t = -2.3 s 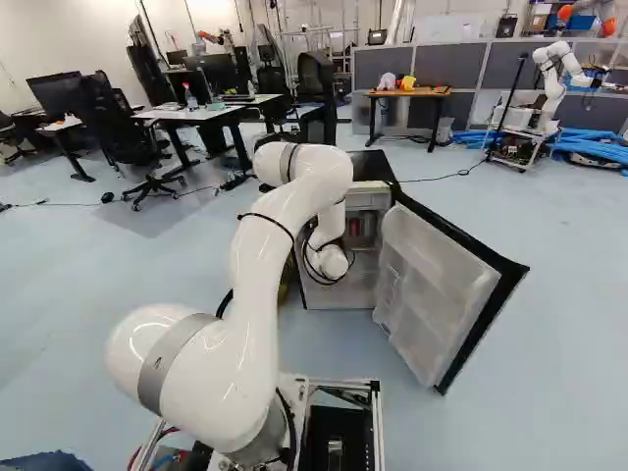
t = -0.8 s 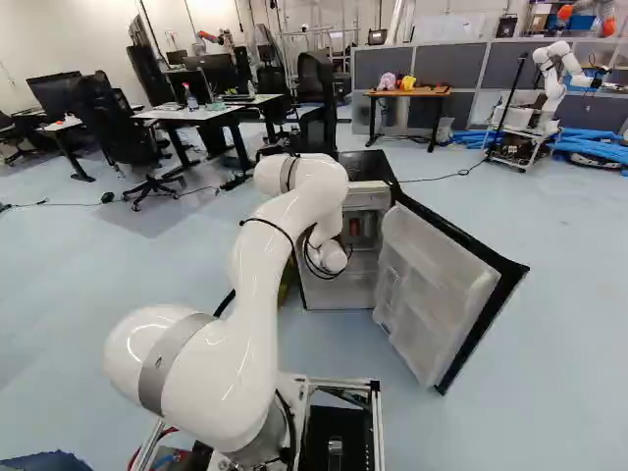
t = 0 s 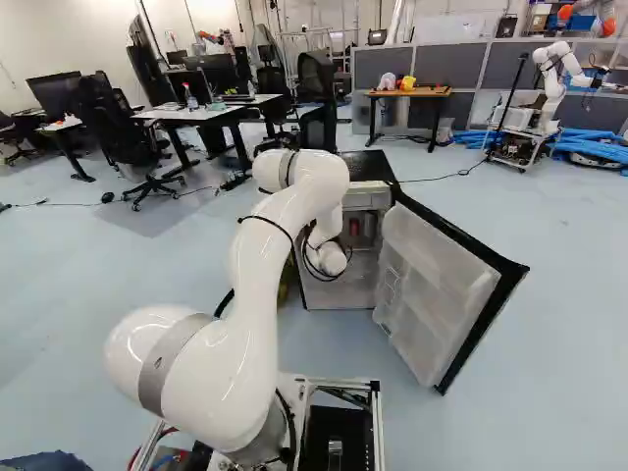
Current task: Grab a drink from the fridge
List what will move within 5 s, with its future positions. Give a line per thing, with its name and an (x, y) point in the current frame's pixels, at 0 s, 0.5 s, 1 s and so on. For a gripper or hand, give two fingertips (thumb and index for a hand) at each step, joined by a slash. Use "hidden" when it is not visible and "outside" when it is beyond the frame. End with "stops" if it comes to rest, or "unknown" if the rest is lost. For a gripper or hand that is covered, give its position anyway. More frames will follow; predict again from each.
red soda can: hidden hidden hidden hidden (331, 234) (332, 233) (332, 231) (332, 229) (332, 225) (331, 217) (330, 210)
robot gripper: (324, 231)/(335, 231) (324, 231)/(335, 231) (324, 232)/(336, 232) (324, 233)/(336, 233) (324, 234)/(338, 234) (323, 234)/(340, 234) (323, 232)/(341, 232) (323, 230)/(342, 229) (322, 227)/(342, 226) (321, 219)/(340, 218) (320, 212)/(339, 211)

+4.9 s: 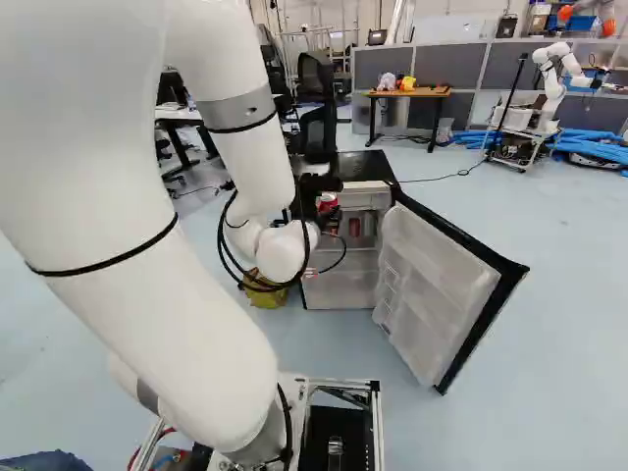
red soda can: (330, 211) (329, 206) (329, 201) (329, 195) (329, 190) (330, 185) (330, 177) (330, 169) (329, 165) stops
robot gripper: (320, 213)/(339, 212) (319, 208)/(339, 207) (319, 203)/(339, 202) (319, 197)/(339, 195) (319, 191)/(339, 189) (319, 185)/(339, 183) (320, 176)/(339, 175) (320, 167)/(339, 165) (320, 162)/(338, 160) stops

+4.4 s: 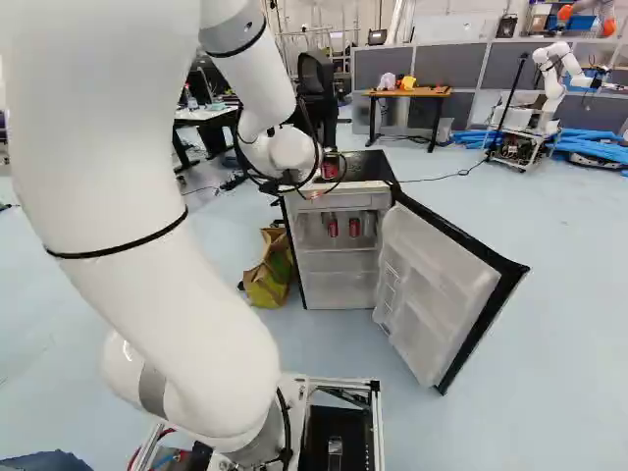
robot gripper: (319, 160)/(338, 158) (317, 159)/(335, 157) (315, 158)/(333, 156) (314, 157)/(331, 155) (311, 157)/(330, 155) (308, 157)/(332, 155) (302, 158)/(336, 156) (299, 160)/(341, 158) (302, 164)/(347, 162) (305, 167)/(353, 166) (313, 174)/(365, 174)

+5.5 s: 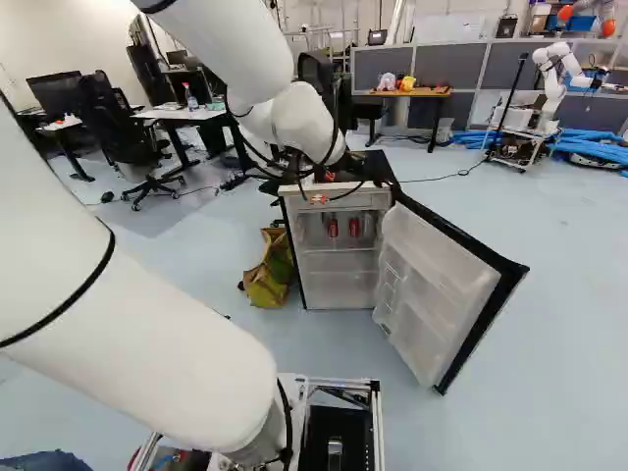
robot gripper: (329, 177)/(379, 184) (345, 177)/(396, 190) (364, 177)/(417, 193) (383, 177)/(437, 196) (402, 178)/(457, 199) (419, 178)/(474, 202) (430, 181)/(485, 205) (436, 183)/(491, 209) (441, 184)/(497, 214) (451, 191)/(505, 221) (456, 199)/(508, 228)
human hand on the right: outside outside outside outside (3, 439)/(19, 432) (2, 414)/(9, 411) (1, 407)/(7, 405) stops

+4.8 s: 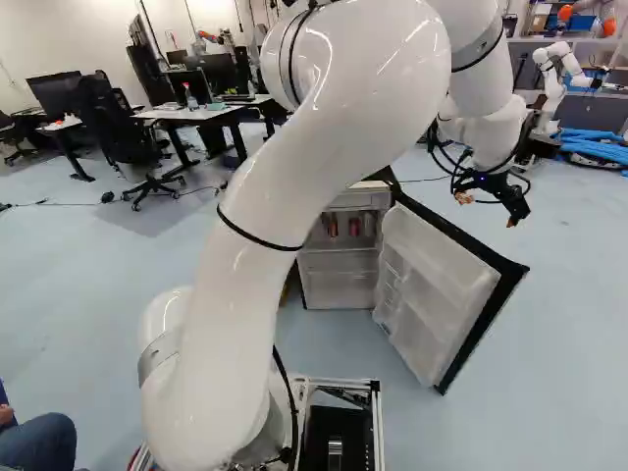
black fridge door with white lining: (441, 287) (441, 287) (441, 287) (439, 288) (438, 289) (418, 296) (392, 298) (376, 296) (363, 293) (350, 289) (345, 282)
robot gripper: (457, 196)/(509, 226) (455, 204)/(505, 232) (453, 212)/(501, 239) (449, 216)/(495, 245) (443, 219)/(489, 252) (430, 227)/(475, 257) (415, 232)/(460, 261) (398, 236)/(444, 263) (381, 240)/(426, 265) (364, 243)/(409, 267) (348, 245)/(394, 261)

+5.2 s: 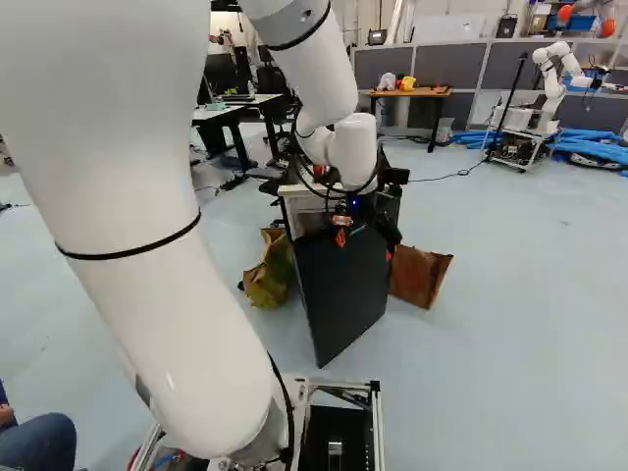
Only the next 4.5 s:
black fridge door with white lining: (343, 280) (341, 272) (341, 266) (340, 261) (339, 256) (339, 253) stops
robot gripper: (341, 245)/(388, 259) (326, 241)/(373, 249) (316, 235)/(360, 238) (310, 228)/(353, 230) (304, 221)/(346, 221) (304, 219)/(345, 220) (304, 216)/(345, 216) stops

